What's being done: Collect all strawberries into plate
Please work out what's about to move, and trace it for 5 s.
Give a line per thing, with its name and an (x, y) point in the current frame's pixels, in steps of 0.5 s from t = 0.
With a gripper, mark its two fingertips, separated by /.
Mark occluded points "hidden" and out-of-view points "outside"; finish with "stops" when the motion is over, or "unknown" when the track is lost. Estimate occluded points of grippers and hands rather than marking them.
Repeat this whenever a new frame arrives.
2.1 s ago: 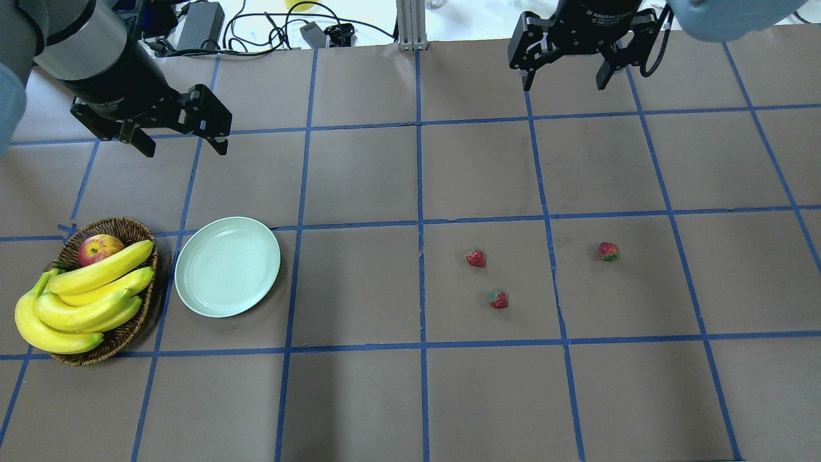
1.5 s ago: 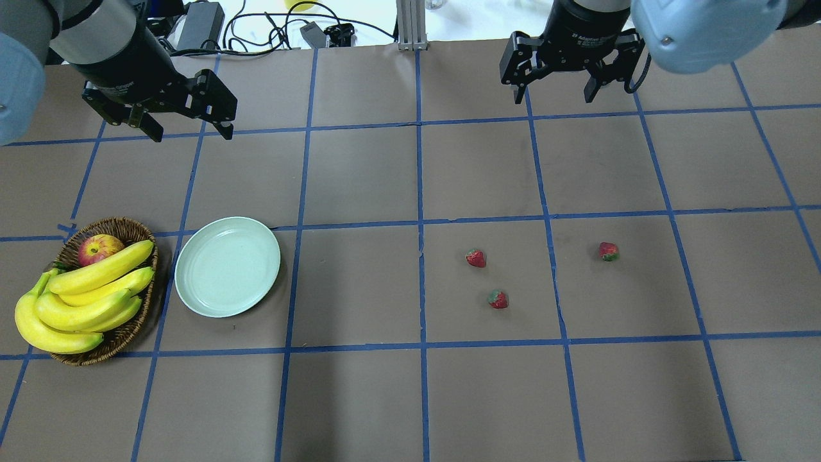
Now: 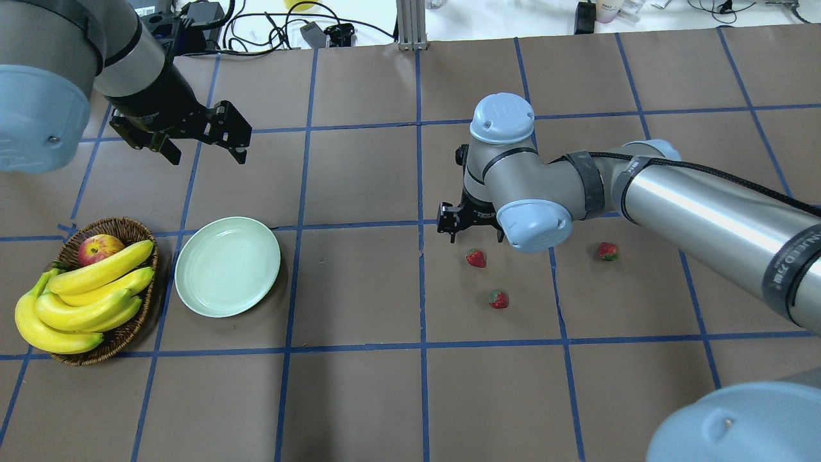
red strawberry: (476, 258) (476, 258) (474, 258) (444, 254) (411, 250) (384, 256) (365, 261) (354, 262) (346, 265) stops
robot's left gripper: (182, 160)/(242, 159) (181, 151)/(241, 150) (180, 136)/(241, 135) (199, 136)/(262, 137) (189, 133)/(253, 133) (162, 134)/(226, 129) (162, 137)/(226, 132) (170, 154)/(232, 149) (186, 160)/(244, 155) (237, 167)/(293, 161) (279, 193)/(331, 186)
robot's right gripper: (454, 239)/(497, 239) (457, 256)/(497, 255) (464, 262)/(490, 262) (451, 261)/(467, 261) (400, 253)/(415, 256) (359, 257)/(375, 260) (351, 256)/(381, 260) (365, 239)/(411, 242) (437, 240)/(485, 237) (473, 272)/(520, 263) (476, 292)/(518, 285)

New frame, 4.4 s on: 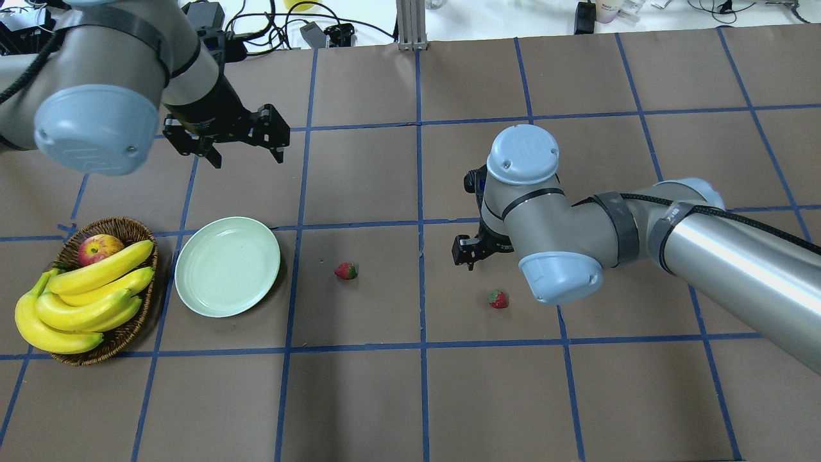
red strawberry: (346, 271) (346, 271) (346, 271) (346, 271) (346, 271) (351, 268) (357, 263) (353, 258) (313, 226) (264, 217) (230, 224)
red strawberry: (498, 299) (498, 299) (498, 299) (498, 299) (480, 295) (443, 282) (427, 272) (423, 266) (404, 259) (383, 259) (364, 264)
robot's left gripper: (223, 164)/(279, 159) (270, 188)/(323, 180) (303, 212)/(352, 204) (318, 230)/(363, 222) (327, 259)/(371, 250) (337, 268)/(373, 261) (345, 269)/(367, 264) (347, 261)/(362, 259) (314, 228)/(329, 226) (259, 214)/(274, 213) (217, 228)/(232, 226)
robot's right gripper: (470, 265)/(518, 257) (475, 290)/(518, 282) (478, 298)/(515, 292) (483, 303)/(507, 299) (476, 295)/(492, 293) (429, 284)/(445, 285) (411, 269)/(427, 270) (409, 266)/(424, 267) (396, 258)/(411, 260) (366, 252)/(381, 254) (364, 246)/(406, 252)

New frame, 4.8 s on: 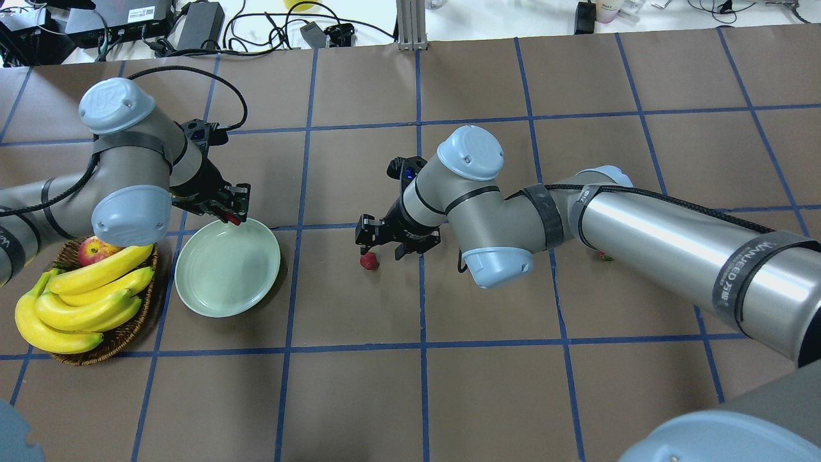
red strawberry: (232, 217) (226, 237) (223, 250) (225, 248) (226, 246) hidden hidden hidden hidden hidden (226, 246)
red strawberry: (369, 261) (355, 270) (346, 276) (346, 276) (346, 276) (346, 276) (346, 276) (346, 276) (325, 254) (293, 231) (238, 228)
red strawberry: (608, 252) (608, 252) (608, 252) (608, 252) (608, 252) (608, 252) (608, 252) (608, 252) (590, 241) (554, 229) (459, 223)
robot's left gripper: (230, 219)/(245, 218) (213, 242)/(227, 240) (209, 253)/(235, 250) (218, 246)/(265, 240) (293, 260)/(340, 248) (320, 287)/(362, 267) (331, 295)/(367, 271) (341, 290)/(360, 277) (343, 278)/(354, 271) (292, 239)/(306, 235) (231, 231)/(245, 229)
robot's right gripper: (363, 250)/(393, 255) (398, 239)/(445, 240) (474, 223)/(523, 218) (535, 216)/(585, 209) (567, 226)/(616, 218) (579, 244)/(625, 235) (587, 251)/(620, 244) (596, 251)/(611, 248) (597, 235)/(613, 232) (548, 228)/(564, 228) (445, 218)/(461, 221)

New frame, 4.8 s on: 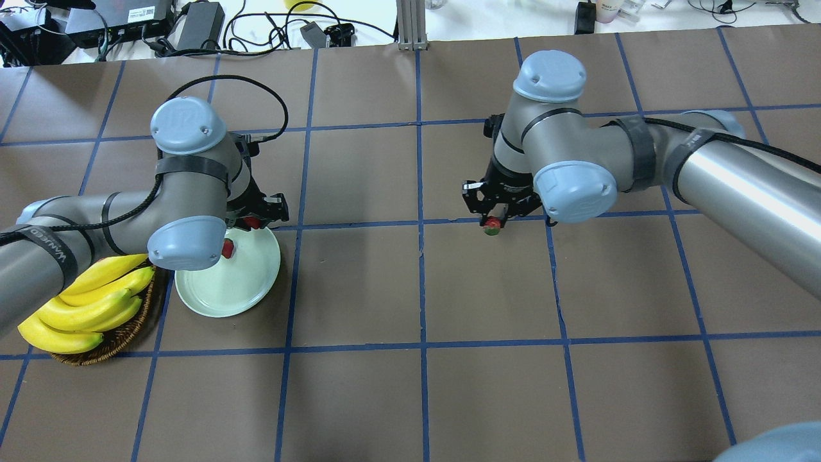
red strawberry: (253, 221) (212, 239) (210, 254) (212, 261) stops
red strawberry: (493, 225) (403, 221) (369, 235) (353, 245) (355, 249) (358, 252) (358, 252) (358, 252) (358, 252) (358, 252) hidden
robot's left gripper: (252, 230)/(265, 228) (210, 247)/(224, 246) (206, 265)/(220, 264) (184, 260)/(227, 257) (177, 248)/(225, 243) (228, 248)/(275, 240) (291, 235)/(336, 241) (318, 238)/(358, 249) (335, 250)/(374, 256) (351, 257)/(369, 258) (344, 242)/(360, 243)
robot's right gripper: (484, 222)/(501, 224) (391, 217)/(407, 220) (356, 232)/(372, 235) (339, 236)/(367, 240) (352, 197)/(401, 200) (457, 129)/(514, 126) (544, 72)/(607, 69) (554, 86)/(619, 85) (551, 103)/(616, 102) stops

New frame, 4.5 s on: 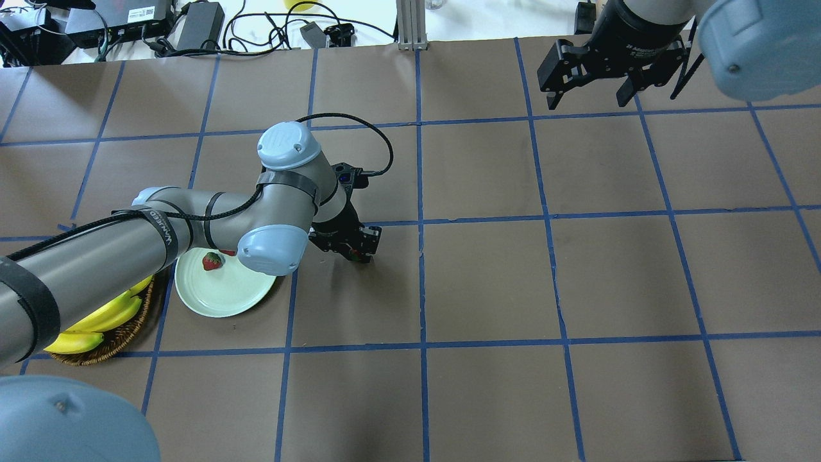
red strawberry: (358, 252) hidden hidden hidden hidden (241, 278) stops
robot's left gripper: (352, 257)/(369, 258) (342, 238)/(358, 240) (274, 200)/(291, 203) (202, 225)/(218, 227) (210, 269)/(226, 269) (217, 268)/(239, 268) (200, 239)/(245, 241) (200, 191)/(257, 190) (181, 154)/(249, 153) (174, 130)/(244, 128) (175, 138)/(243, 136)

